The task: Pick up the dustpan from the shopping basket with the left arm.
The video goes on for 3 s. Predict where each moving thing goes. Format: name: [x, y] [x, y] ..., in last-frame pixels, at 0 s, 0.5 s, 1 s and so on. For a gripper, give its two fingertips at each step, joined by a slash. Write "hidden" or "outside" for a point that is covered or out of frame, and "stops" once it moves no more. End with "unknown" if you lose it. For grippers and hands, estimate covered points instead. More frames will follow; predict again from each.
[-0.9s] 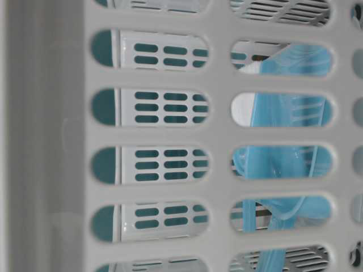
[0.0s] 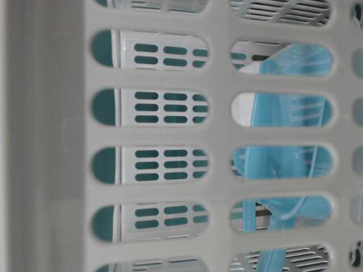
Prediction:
black robot gripper: outside [142, 233]/[142, 262] [222, 221]/[258, 259] [271, 228]/[305, 258] outside outside outside

